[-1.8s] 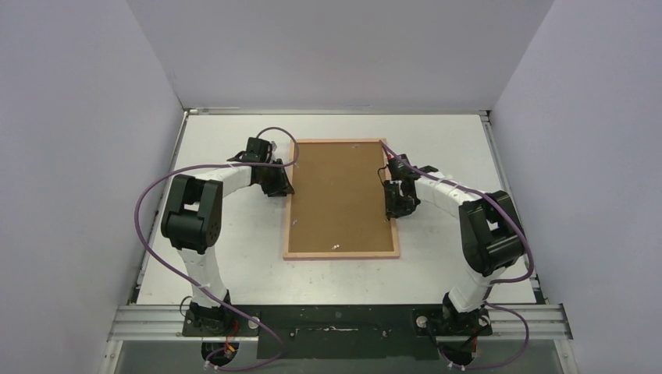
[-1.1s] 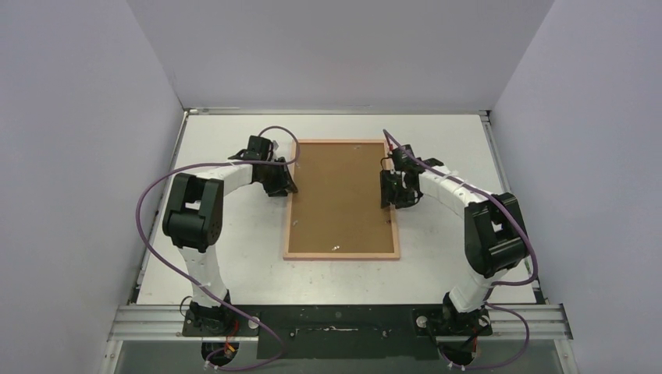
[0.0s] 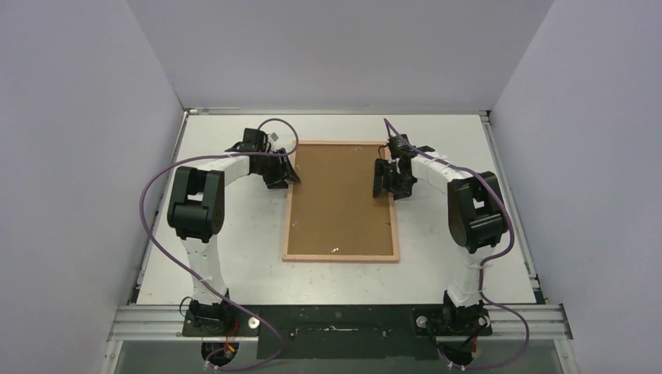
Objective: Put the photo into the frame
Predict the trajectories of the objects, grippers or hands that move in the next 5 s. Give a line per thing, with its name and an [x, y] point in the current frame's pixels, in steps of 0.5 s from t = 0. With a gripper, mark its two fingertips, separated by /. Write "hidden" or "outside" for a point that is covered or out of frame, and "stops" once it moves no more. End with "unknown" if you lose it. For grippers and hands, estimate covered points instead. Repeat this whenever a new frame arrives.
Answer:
wooden picture frame with brown backing: [340, 200] [336, 219] stops
robot's left gripper: [290, 186]/[300, 181] [284, 203]/[295, 198] [283, 206]/[293, 202] stops
robot's right gripper: [374, 196]/[392, 199] [373, 213]/[393, 213] [377, 195]/[393, 193] [380, 194]/[397, 192] [379, 196]/[392, 195] [382, 195]/[390, 195] [384, 195]/[390, 195] [383, 194]/[395, 193] [384, 193]/[390, 192] [380, 191]/[393, 191] [376, 190]/[390, 190]

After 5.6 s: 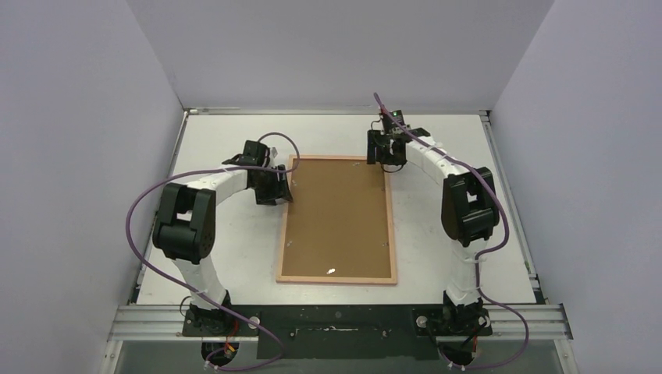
robot's left gripper: [276, 203]/[291, 199] [291, 146]/[304, 144] [314, 146]/[322, 144] [317, 152]/[324, 152] [318, 154]/[324, 154] [318, 154]/[323, 154] [314, 154]/[320, 153] [314, 154]/[319, 153] [314, 154]/[319, 153] [311, 153]/[317, 152] [276, 138]/[288, 134]
robot's right gripper: [369, 163]/[388, 163] [361, 168]/[373, 171] [357, 162]/[367, 170] [355, 155]/[362, 165] [352, 153]/[359, 163] [351, 152]/[357, 161] [353, 153]/[361, 163] [353, 157]/[358, 163] [349, 155]/[354, 161] [348, 151]/[356, 160] [349, 138]/[360, 148]

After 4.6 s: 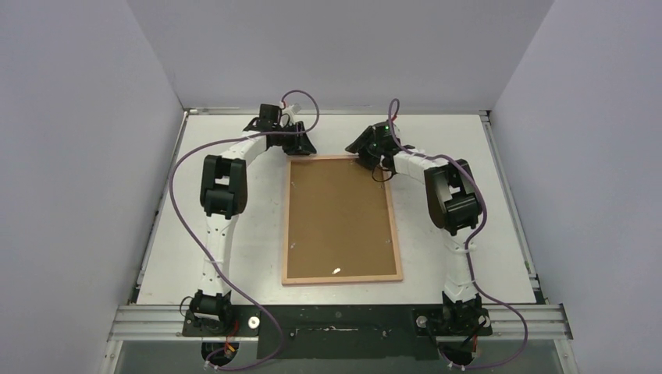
robot's left gripper: [309, 152]/[315, 151] [270, 139]/[284, 135] [216, 171]/[245, 161] [250, 200]/[267, 187] [285, 208]/[290, 204] stops
robot's right gripper: [348, 149]/[358, 159] [347, 137]/[358, 147] [336, 152]/[350, 159] [310, 165]/[322, 170] [293, 174]/[304, 180] [289, 172]/[299, 178] [287, 177]/[296, 182] [287, 179]/[296, 182] stops

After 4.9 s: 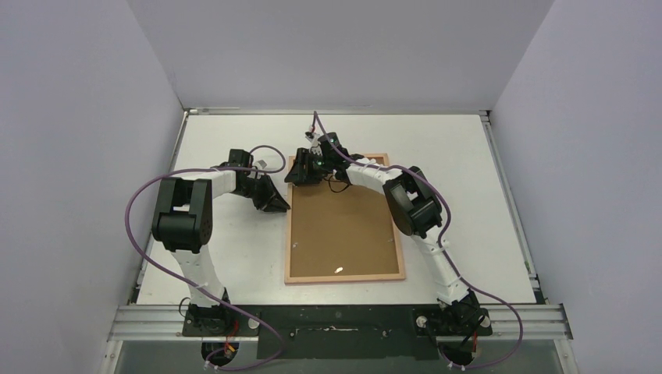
robot's left gripper: [287, 209]/[289, 207] [287, 209]/[289, 207] [277, 209]/[287, 200] [275, 221]/[289, 212] [281, 248]/[287, 245] [283, 256]/[287, 253] [284, 259]/[288, 256] stops
robot's right gripper: [285, 182]/[293, 183] [285, 183]/[294, 183] [292, 174]/[305, 176] [347, 163]/[365, 165] [315, 210]/[324, 209] [299, 224]/[313, 228] [292, 239]/[307, 245] [290, 238]/[302, 243] [291, 242]/[298, 245] [289, 242]/[297, 246] [286, 241]/[296, 246]

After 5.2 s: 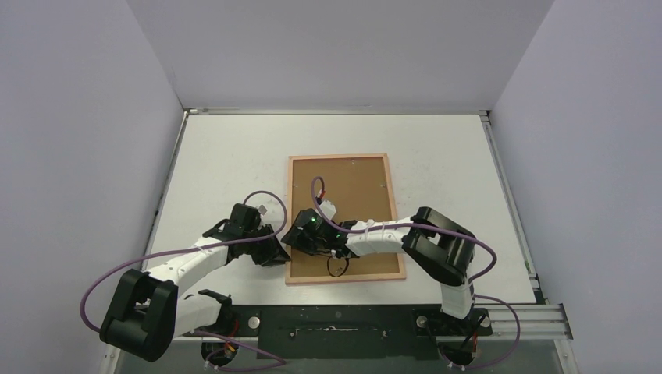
wooden picture frame with brown backing: [342, 217] [342, 217] [342, 217] [342, 217] [343, 216] [346, 207] [335, 192] [314, 182] [308, 180] stops
robot's left gripper: [285, 261]/[289, 258] [284, 261]/[288, 258] [278, 245]/[289, 240] [272, 275]/[294, 270] [292, 296]/[309, 298] [293, 273]/[306, 272] [275, 241]/[286, 236] [253, 220]/[261, 214] [243, 207]/[252, 197] [244, 210]/[249, 204] [245, 212]/[250, 207]
robot's right gripper: [283, 240]/[293, 244] [283, 239]/[294, 243] [355, 189]/[371, 199] [410, 213]/[430, 228] [396, 218]/[414, 233] [389, 224]/[406, 239] [354, 232]/[374, 241] [305, 226]/[327, 229] [283, 184]/[299, 184] [258, 197]/[271, 199] [253, 203]/[265, 205]

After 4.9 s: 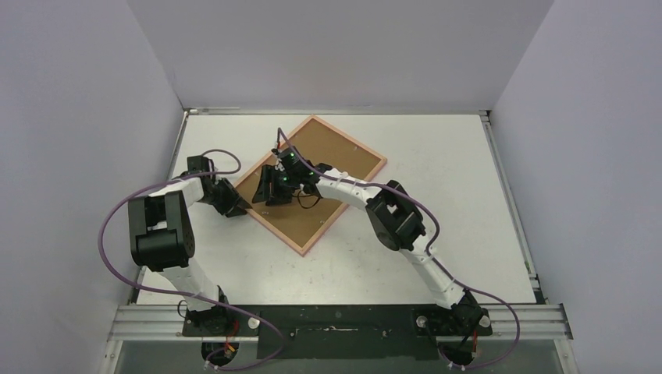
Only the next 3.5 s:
robot's right gripper: [253, 202]/[265, 204] [253, 209]/[266, 210] [253, 210]/[265, 211] [254, 211]/[265, 211] [254, 212]/[265, 212] [256, 214]/[267, 213] [256, 215]/[267, 214] [254, 221]/[265, 219]

